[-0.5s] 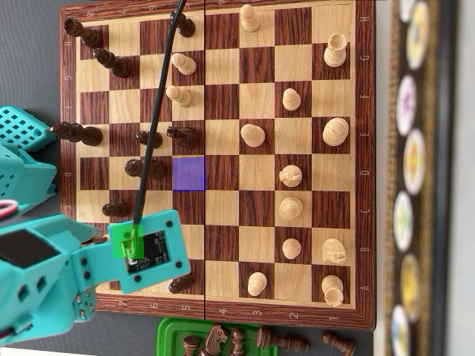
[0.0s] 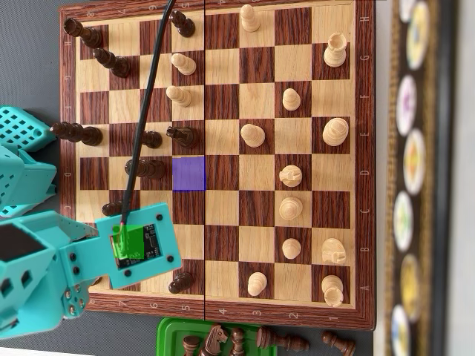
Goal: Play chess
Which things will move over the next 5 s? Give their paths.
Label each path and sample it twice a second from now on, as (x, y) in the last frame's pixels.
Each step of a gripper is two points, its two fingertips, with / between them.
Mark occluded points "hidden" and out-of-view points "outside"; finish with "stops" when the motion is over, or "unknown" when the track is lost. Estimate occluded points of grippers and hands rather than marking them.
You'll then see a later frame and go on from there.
gripper: (102, 241)/(103, 242) (106, 245)/(107, 246) (105, 240)/(105, 241) (106, 240)/(108, 248) (107, 241)/(109, 250) (102, 240)/(105, 248) (95, 243)/(97, 252) (100, 244)/(100, 255) (154, 226)/(152, 239) (170, 151)/(169, 172) outside

